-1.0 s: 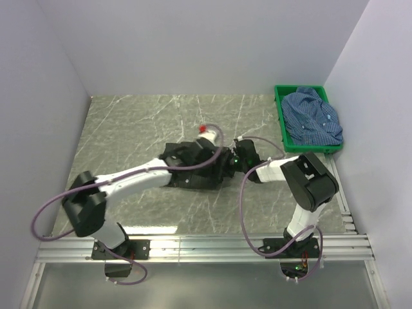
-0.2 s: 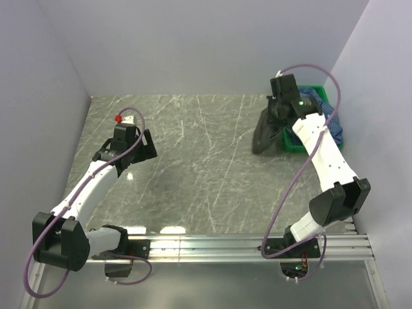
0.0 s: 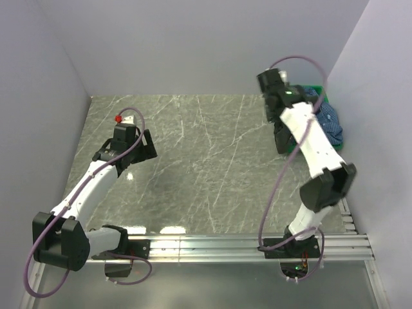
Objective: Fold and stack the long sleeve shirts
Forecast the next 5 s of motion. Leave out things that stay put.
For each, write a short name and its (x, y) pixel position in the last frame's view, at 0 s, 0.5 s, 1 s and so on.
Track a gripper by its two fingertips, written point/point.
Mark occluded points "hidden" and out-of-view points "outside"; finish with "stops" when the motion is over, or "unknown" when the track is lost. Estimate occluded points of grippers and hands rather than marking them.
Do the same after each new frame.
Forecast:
black button-up shirt: (283, 129) (253, 145) (222, 161) (209, 168) stops
robot's left gripper: (136, 157)/(155, 152) (134, 157)/(152, 151) (126, 154)/(144, 147) (127, 154)/(144, 144) (163, 169)/(168, 164) (170, 172)/(175, 169) (174, 169)/(174, 169) (175, 168)/(175, 168) (175, 168)/(175, 168) (170, 170)/(172, 168) (157, 161)/(170, 151)
robot's right gripper: (280, 120)/(280, 120) (230, 167)/(230, 167) (206, 179)/(207, 177) (176, 176)/(187, 166) (188, 174)/(196, 170) (177, 168)/(186, 166) (180, 167)/(182, 167) (180, 167)/(180, 167) (176, 166)/(176, 166) (173, 169)/(178, 168) (206, 140)/(215, 140)

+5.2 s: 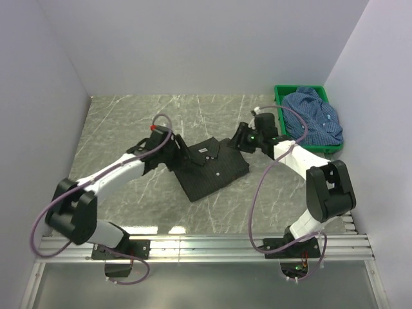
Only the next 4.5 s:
black button-up shirt: (209, 168) (203, 164) (194, 160) (185, 155) (172, 143) (159, 131) (142, 120) (118, 110) stops
robot's left gripper: (184, 164)/(194, 158) (185, 178)/(186, 178) (156, 149)/(161, 145) (158, 174)/(169, 158) (177, 176)/(184, 164) (173, 162)/(174, 160) (123, 135)/(124, 132) (113, 127)/(115, 118) (112, 144)/(119, 125) (86, 149)/(107, 136)
robot's right gripper: (227, 145)/(234, 147) (235, 160)/(236, 161) (210, 161)/(210, 162) (213, 145)/(224, 150) (228, 154)/(239, 158) (232, 156)/(244, 159) (237, 157)/(251, 159) (238, 157)/(251, 159) (254, 144)/(274, 148) (303, 149)/(325, 159)

